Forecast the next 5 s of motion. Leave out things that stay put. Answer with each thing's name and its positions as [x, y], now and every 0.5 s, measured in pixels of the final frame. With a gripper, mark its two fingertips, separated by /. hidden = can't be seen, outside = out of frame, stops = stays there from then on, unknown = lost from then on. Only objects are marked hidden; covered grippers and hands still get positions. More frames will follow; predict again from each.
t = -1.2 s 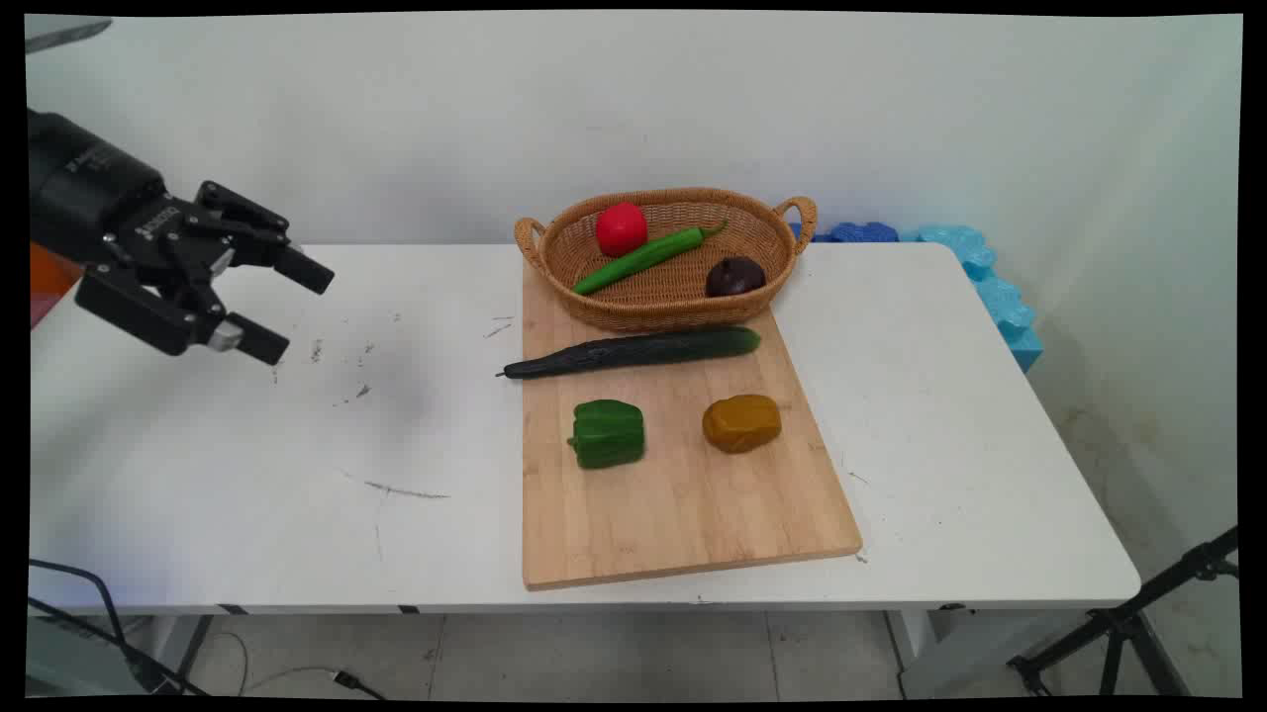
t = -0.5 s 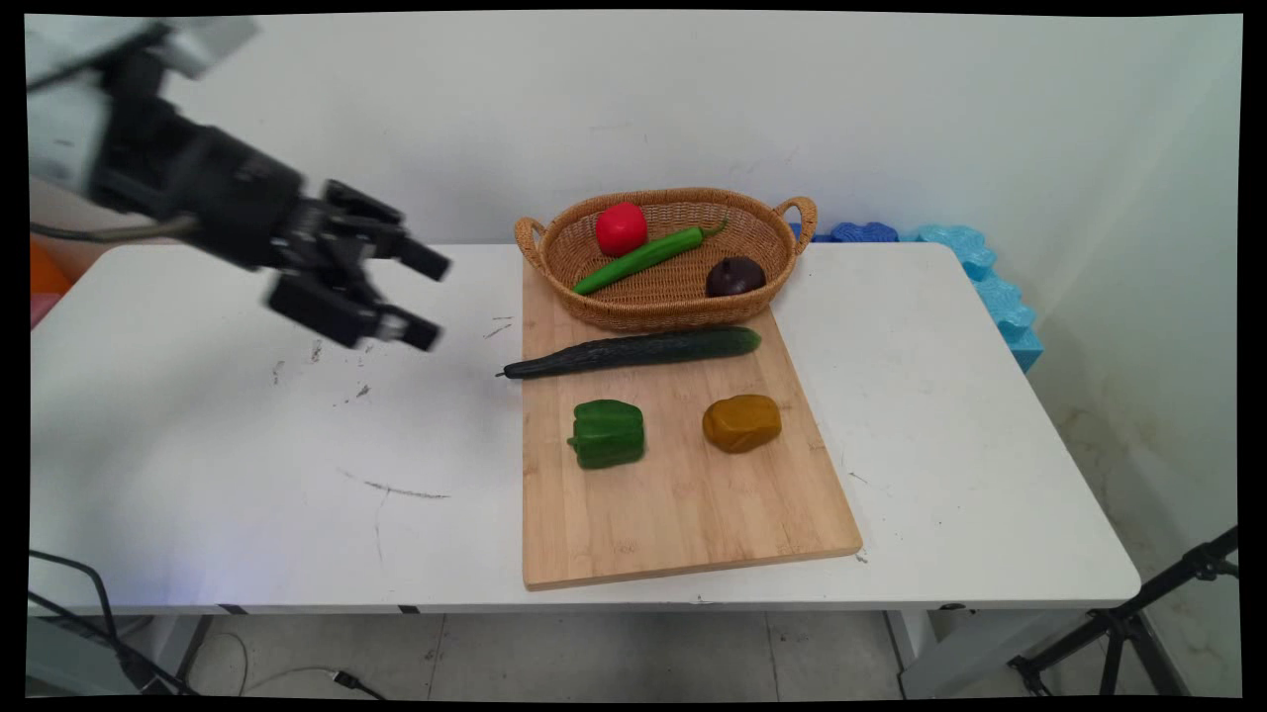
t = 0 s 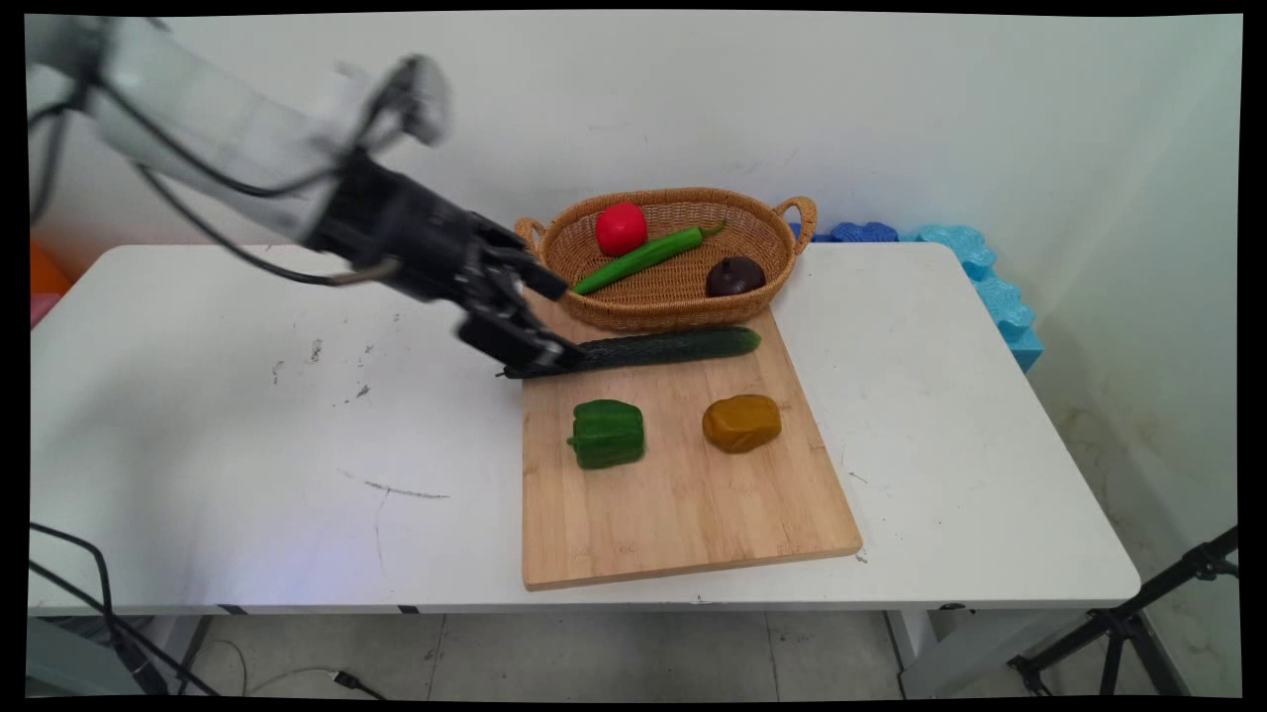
yellow-brown potato: [742, 421] [742, 421] [742, 421] [742, 421] [744, 417] [755, 391] [767, 331] [766, 252] [734, 210] [722, 224] [713, 247]
black robot gripper: [572, 360]/[562, 291] [674, 391]/[648, 327] [719, 422]/[694, 364] [739, 429]/[720, 377] [747, 426]/[734, 385] [757, 401]/[749, 372] [768, 343]/[760, 314] [766, 262]/[758, 236] [736, 218]/[730, 196] [724, 232]/[718, 210] [723, 243]/[712, 218]

